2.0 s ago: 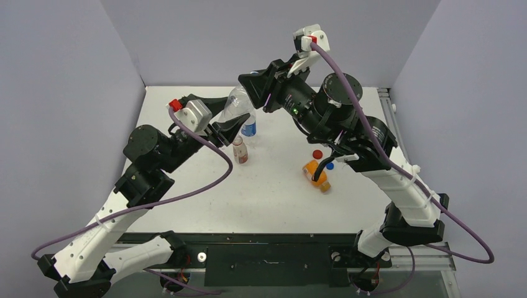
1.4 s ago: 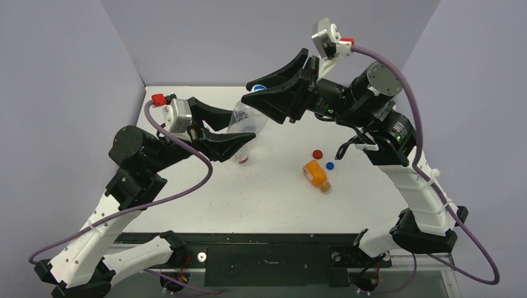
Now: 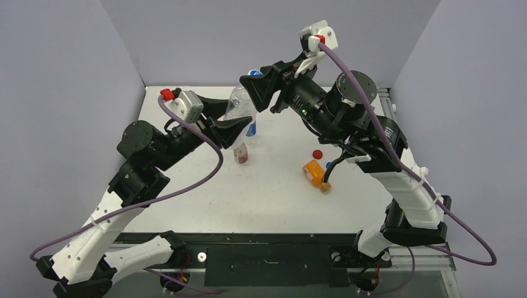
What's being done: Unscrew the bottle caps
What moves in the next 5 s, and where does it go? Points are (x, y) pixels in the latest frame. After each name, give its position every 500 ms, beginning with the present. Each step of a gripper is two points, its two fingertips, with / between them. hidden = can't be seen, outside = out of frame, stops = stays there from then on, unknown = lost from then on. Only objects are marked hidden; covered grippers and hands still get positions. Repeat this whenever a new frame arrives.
clear unlabeled plastic bottle: (240, 111) (245, 127) (250, 150) (251, 145) (239, 114) (236, 109) (238, 112) (245, 122) (250, 142) (248, 151) (245, 154)
blue and white bottle cap: (254, 77) (259, 91) (266, 115) (267, 116) hidden hidden hidden hidden (291, 105) hidden hidden
robot's left gripper: (240, 104)/(249, 115) (239, 104)/(248, 115) (255, 142)/(255, 157) (255, 138)/(256, 154) (240, 104)/(249, 115) (237, 99)/(247, 111) (236, 100)/(246, 111) (252, 120)/(257, 133) (256, 139)/(256, 153) (249, 142)/(252, 155) (246, 146)/(249, 159)
robot's right gripper: (241, 78)/(255, 72) (244, 74)/(250, 71) (262, 122)/(261, 113) (267, 112)/(269, 83) (244, 73)/(266, 63) (243, 73)/(260, 68) (243, 73)/(249, 71) (250, 98)/(252, 91) (276, 119)/(274, 109) (303, 96)/(308, 95) (294, 134)/(299, 134)

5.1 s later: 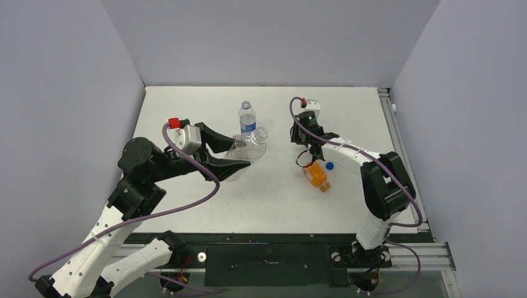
clear unlabeled plastic bottle: (245, 154) (245, 154) (245, 152) (246, 146) (246, 145) (256, 145) (265, 145) stops
robot's left gripper: (246, 147)/(249, 160) (247, 146)/(250, 159) (246, 144)/(250, 157) (246, 139)/(251, 150) (248, 136)/(253, 148) (246, 131)/(256, 153) (217, 129)/(237, 152) (211, 133)/(232, 156) stops
robot's right gripper: (293, 134)/(298, 135) (288, 144)/(295, 145) (289, 134)/(304, 137) (293, 83)/(308, 79) (249, 117)/(256, 107) (246, 119)/(250, 115) (259, 125)/(264, 123) (253, 126)/(259, 124) (254, 128)/(259, 127) (251, 133)/(267, 128) (255, 126)/(275, 120)

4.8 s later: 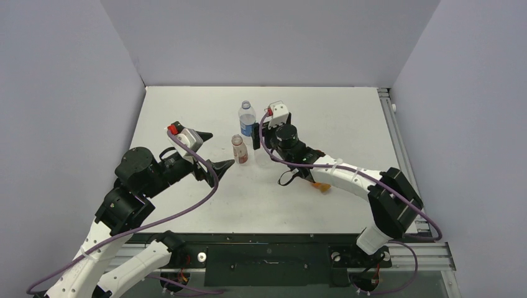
orange juice bottle: (315, 175) (315, 175) (315, 175) (313, 175) (309, 167) (281, 148) (244, 151) (230, 160) (229, 150) (230, 140) (236, 133)
golden orange bottle cap: (325, 187) (325, 187) hidden hidden hidden hidden hidden hidden hidden (245, 128) hidden
robot's left gripper: (214, 136)/(234, 159) (214, 133)/(234, 157) (223, 135)/(240, 161) (225, 136)/(241, 163) (225, 136)/(241, 164) (224, 142)/(232, 175) (235, 161)/(233, 173) (240, 163)/(236, 171) (238, 147)/(237, 158) (231, 131)/(242, 147) (236, 123)/(247, 139)
robot's right gripper: (251, 132)/(270, 126) (289, 134)/(310, 133) (310, 168)/(329, 172) (301, 177)/(320, 181) (303, 184)/(311, 186) (280, 150)/(289, 149) (243, 175)/(249, 170) (234, 183)/(241, 178) (234, 172)/(250, 160) (245, 122)/(267, 110) (226, 107)/(242, 101)

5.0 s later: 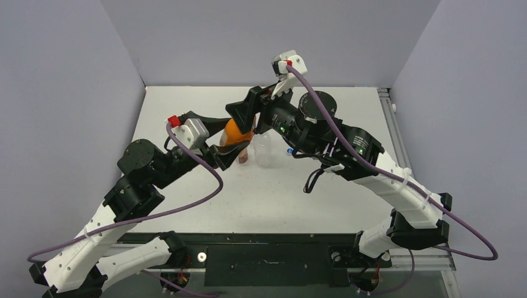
orange juice bottle: (236, 133) (233, 130) (233, 128) (233, 128) (227, 139) (222, 126) (218, 117) (217, 115) (222, 125) (227, 132) (222, 122)
golden orange bottle cap: hidden hidden hidden hidden (244, 116) (238, 105) (234, 96) (232, 94) (237, 105) (244, 115) (237, 102)
robot's left gripper: (236, 123)/(247, 138) (231, 117)/(243, 132) (231, 117)/(243, 131) (232, 117)/(244, 132) (231, 122)/(237, 141) (229, 115)/(239, 132) (217, 106)/(230, 122) (215, 102)/(229, 118) (220, 107)/(230, 125) (227, 120)/(236, 139) (220, 108)/(232, 125)
robot's right gripper: (227, 106)/(242, 101) (226, 104)/(244, 98) (220, 103)/(236, 97) (223, 104)/(232, 100) (226, 122)/(227, 113) (228, 96)/(249, 83) (226, 95)/(248, 90) (224, 91)/(231, 89) (232, 94)/(234, 88) (238, 87)/(242, 76) (227, 98)/(248, 91)

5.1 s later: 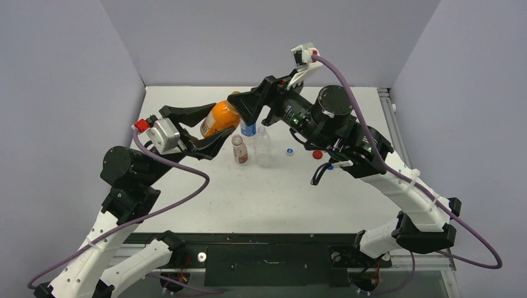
orange juice bottle: (220, 119) (218, 119) (218, 118) (221, 131) (223, 144) (225, 154) (226, 154) (229, 151) (233, 148) (233, 147) (261, 142)
golden orange bottle cap: (236, 99) hidden hidden (233, 91) hidden hidden hidden (311, 170) stops
robot's left gripper: (219, 107)/(232, 124) (218, 106)/(231, 122) (218, 106)/(231, 122) (225, 119)/(232, 137) (222, 132)/(230, 152) (226, 143)/(233, 162) (227, 143)/(234, 162) (230, 140)/(236, 159) (233, 137)/(240, 155) (236, 135)/(243, 153) (228, 121)/(245, 150)
robot's right gripper: (230, 97)/(247, 91) (217, 94)/(233, 90) (219, 95)/(227, 92) (227, 92)/(226, 82) (293, 95)/(300, 94) (311, 161)/(317, 164) (305, 163)/(316, 167) (297, 134)/(314, 139) (269, 125)/(276, 114) (236, 130)/(241, 126) (256, 124)/(262, 122)

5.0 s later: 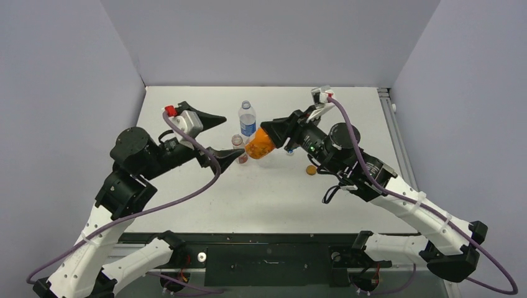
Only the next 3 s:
orange juice bottle: (263, 142) (286, 160) (281, 173) stops
robot's left gripper: (227, 120)/(244, 148) (197, 122)/(222, 137) (176, 126)/(202, 132) (176, 142)/(201, 147) (178, 139)/(202, 144) (175, 150)/(197, 152) (176, 154)/(197, 153)
robot's right gripper: (263, 123)/(269, 122) (286, 151)/(294, 150) (279, 160)/(286, 159) (275, 160)/(285, 159) (277, 151)/(298, 150) (377, 131)/(394, 147) (369, 145)/(387, 158)

